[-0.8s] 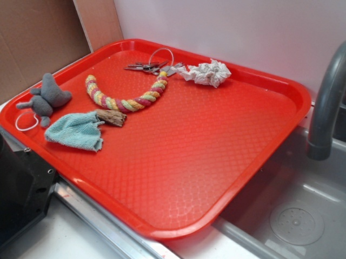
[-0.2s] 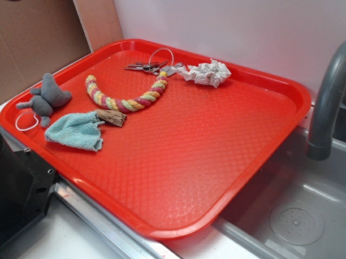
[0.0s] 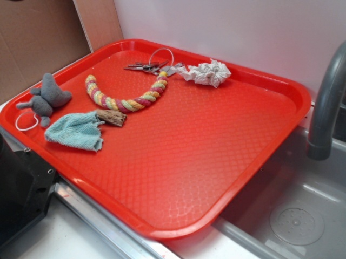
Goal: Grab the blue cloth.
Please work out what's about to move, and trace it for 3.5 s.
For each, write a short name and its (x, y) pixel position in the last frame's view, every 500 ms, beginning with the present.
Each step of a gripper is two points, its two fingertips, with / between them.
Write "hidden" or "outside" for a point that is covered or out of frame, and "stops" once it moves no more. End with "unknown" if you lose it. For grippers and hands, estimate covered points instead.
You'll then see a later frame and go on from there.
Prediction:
blue cloth: (76, 131) (76, 131) (76, 131) (76, 131) (75, 133) (73, 127) (70, 94) (68, 62)
black robot gripper: outside outside (25, 58)/(59, 71) (51, 92)/(78, 106) (72, 119)/(96, 138) (74, 113)/(92, 129) (73, 80)/(87, 92) (72, 48)/(83, 54)

